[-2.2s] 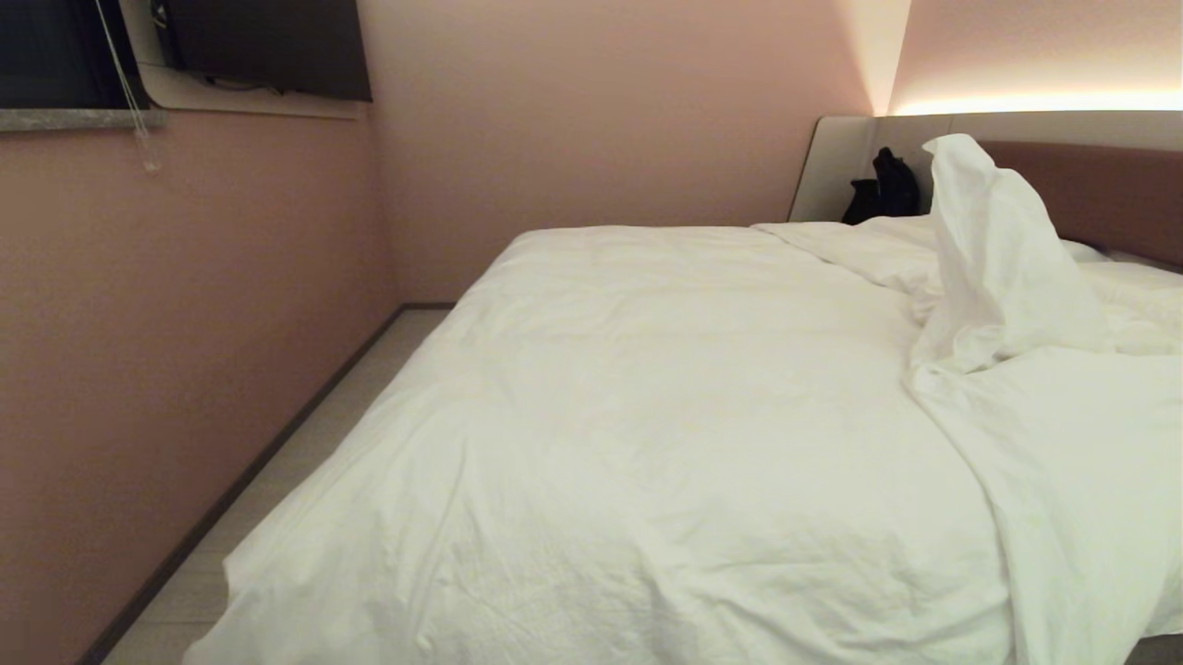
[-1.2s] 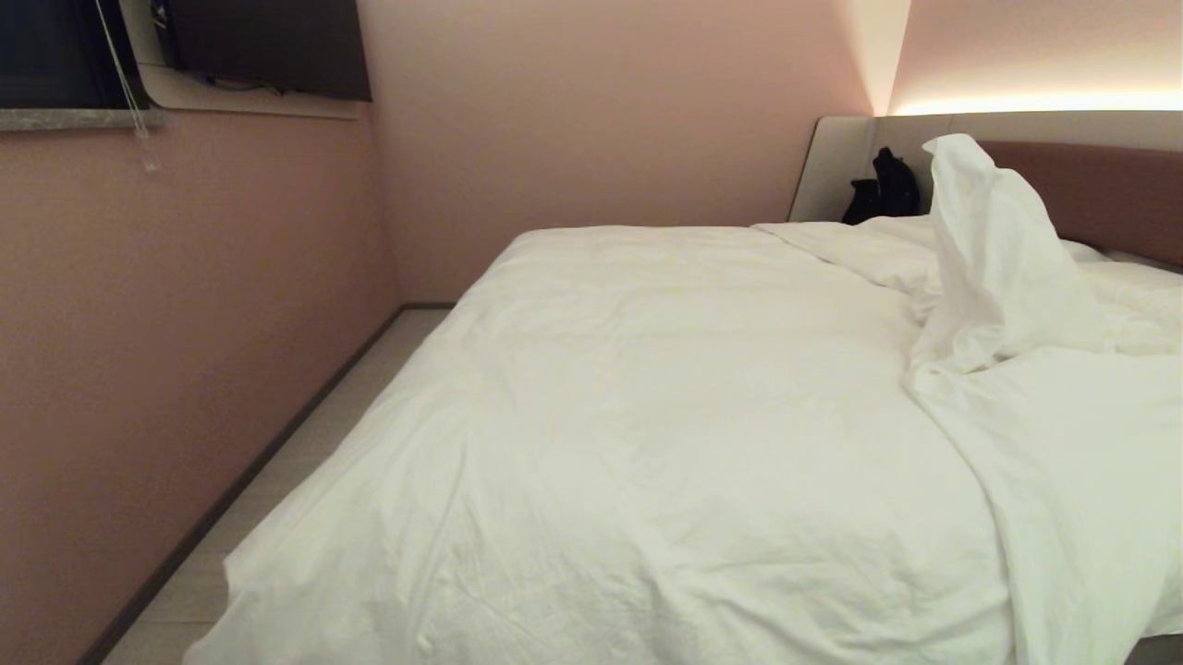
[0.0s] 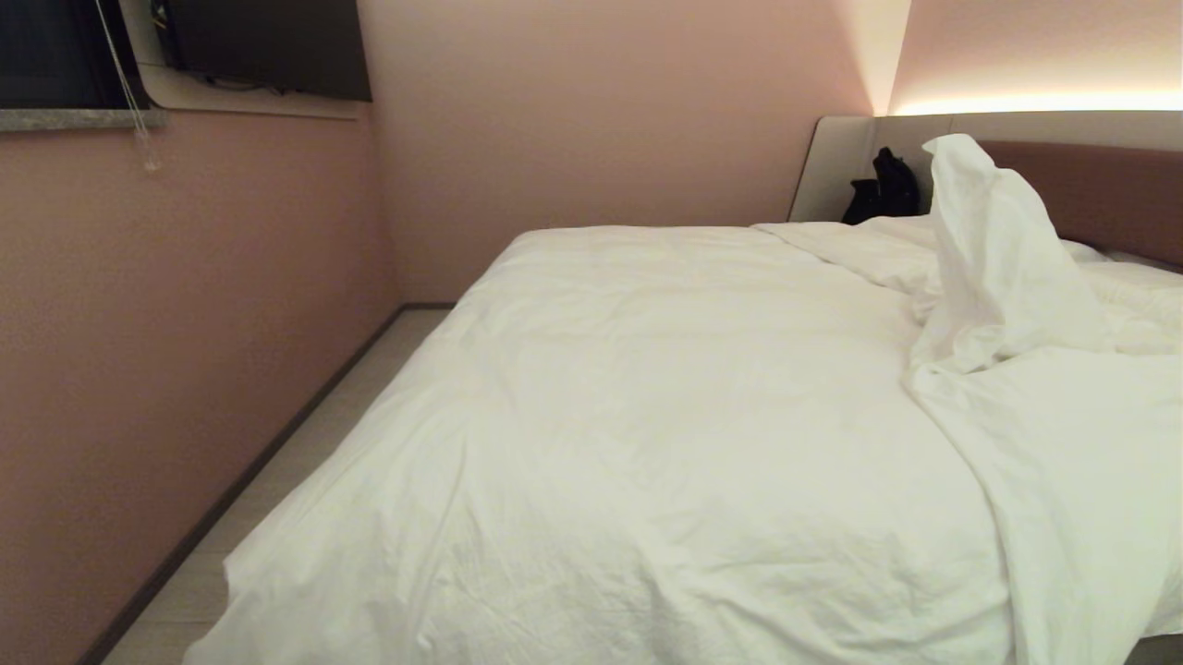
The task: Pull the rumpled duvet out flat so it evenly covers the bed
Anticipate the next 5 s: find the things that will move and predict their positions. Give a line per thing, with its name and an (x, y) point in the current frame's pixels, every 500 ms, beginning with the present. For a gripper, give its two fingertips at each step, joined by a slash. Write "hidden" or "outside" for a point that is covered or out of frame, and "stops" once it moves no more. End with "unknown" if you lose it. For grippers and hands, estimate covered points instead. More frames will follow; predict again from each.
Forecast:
robot's left gripper: outside outside outside outside outside (174, 483)/(178, 483) (318, 399)/(321, 399) (377, 414)/(379, 414) (369, 417)/(387, 416) (369, 443)/(414, 441) (367, 450)/(421, 451)

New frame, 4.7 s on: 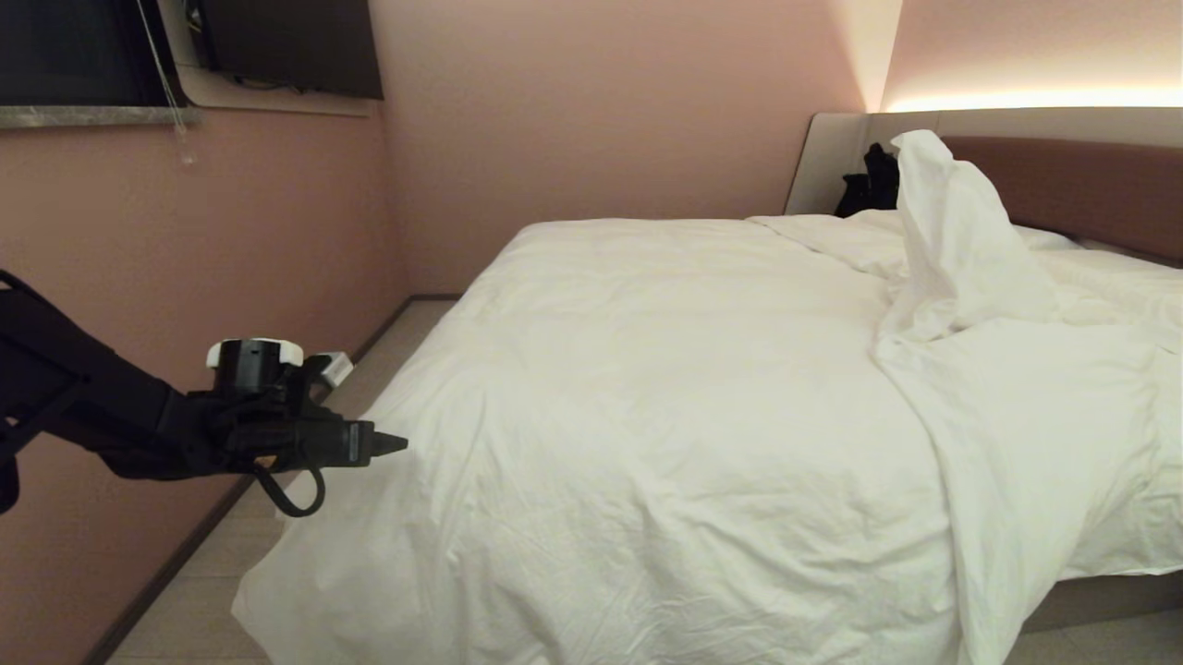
robot's left gripper: (365, 446)/(416, 447) (368, 456)/(424, 457) (371, 467)/(428, 467) (375, 469)/(433, 469) (377, 472)/(436, 473) (391, 474)/(420, 474) (404, 475)/(406, 475) (403, 472)/(405, 472) (387, 440)/(388, 440) (368, 438)/(402, 439) (368, 447)/(418, 450)

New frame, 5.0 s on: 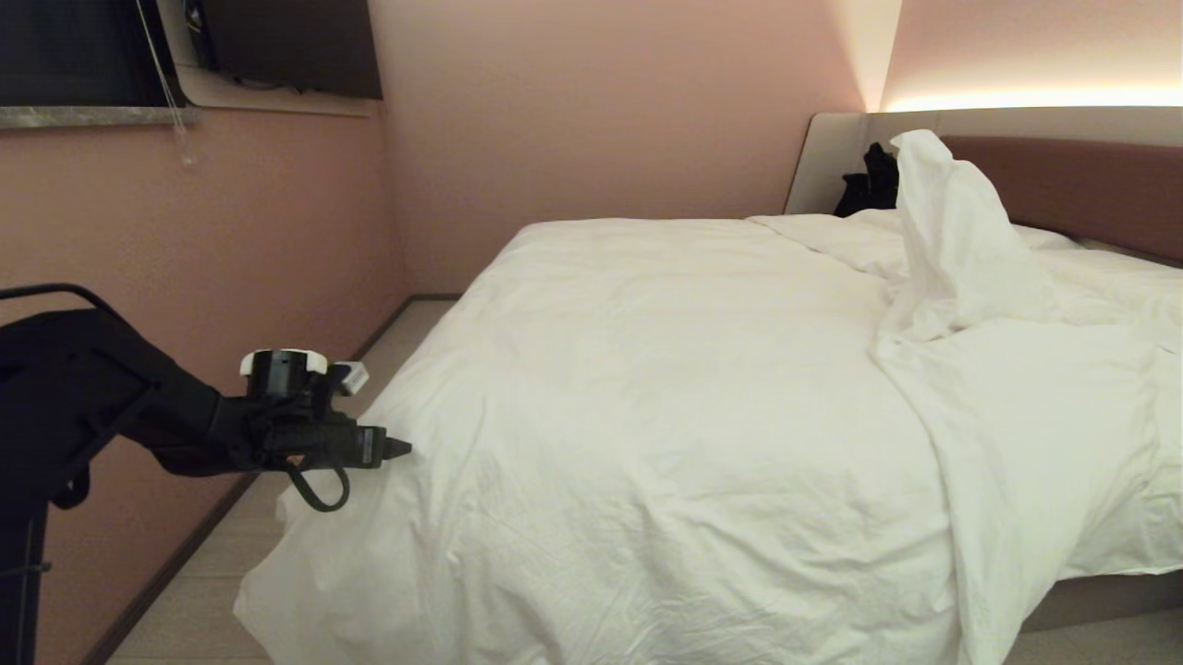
robot's left gripper: (368, 447)/(418, 450) (373, 448)/(428, 454) (386, 461)/(440, 469) (392, 462)/(445, 470) (404, 461)/(433, 466) (413, 465)/(421, 466) (403, 476)/(407, 477) (382, 494)/(384, 495) (374, 505)/(376, 505) stops

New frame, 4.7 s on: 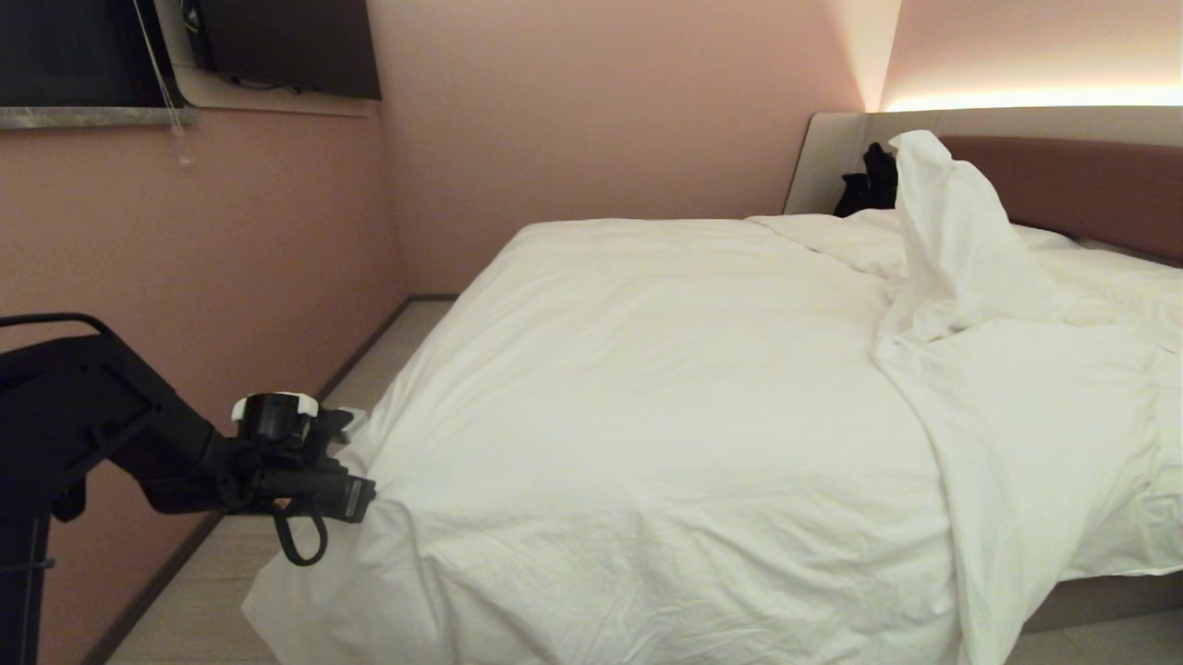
robot's left gripper: (372, 504)/(374, 504) (364, 499)/(380, 503) (350, 464)/(395, 468) (299, 398)/(364, 394) (280, 389)/(326, 385) (324, 405)/(326, 404) (336, 407)/(337, 407) (342, 437)/(344, 436) (355, 459)/(357, 458) (370, 465)/(372, 464) (369, 459)/(371, 459)

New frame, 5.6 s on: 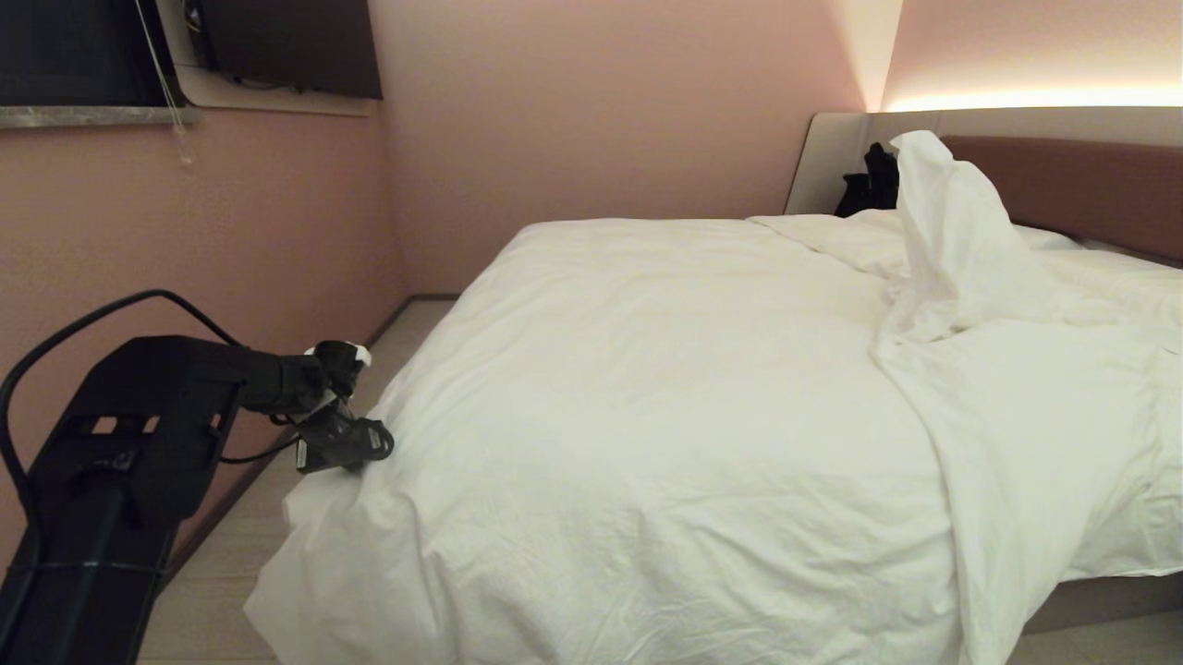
robot's left gripper: (365, 466)/(366, 466) (354, 468)/(356, 468) (306, 480)/(308, 479) (281, 458)/(283, 458) (329, 446)/(331, 445) (369, 459)/(371, 458) (402, 472)/(404, 472) (408, 471)/(410, 471) (402, 475)/(405, 474) (381, 469)/(383, 468) (338, 470)/(340, 470)

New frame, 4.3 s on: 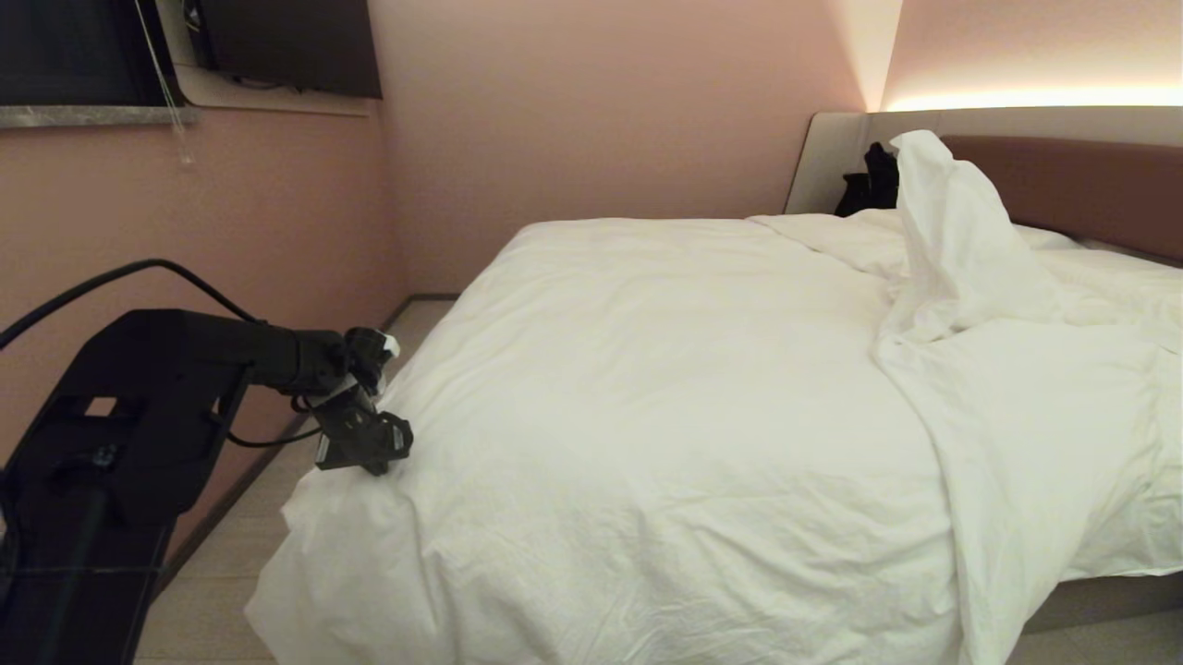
robot's left gripper: (391, 471)/(393, 471) (354, 467)/(356, 467) (306, 473)/(309, 472) (283, 434)/(285, 433) (242, 375)/(245, 374) (76, 361)/(79, 359) outside stops

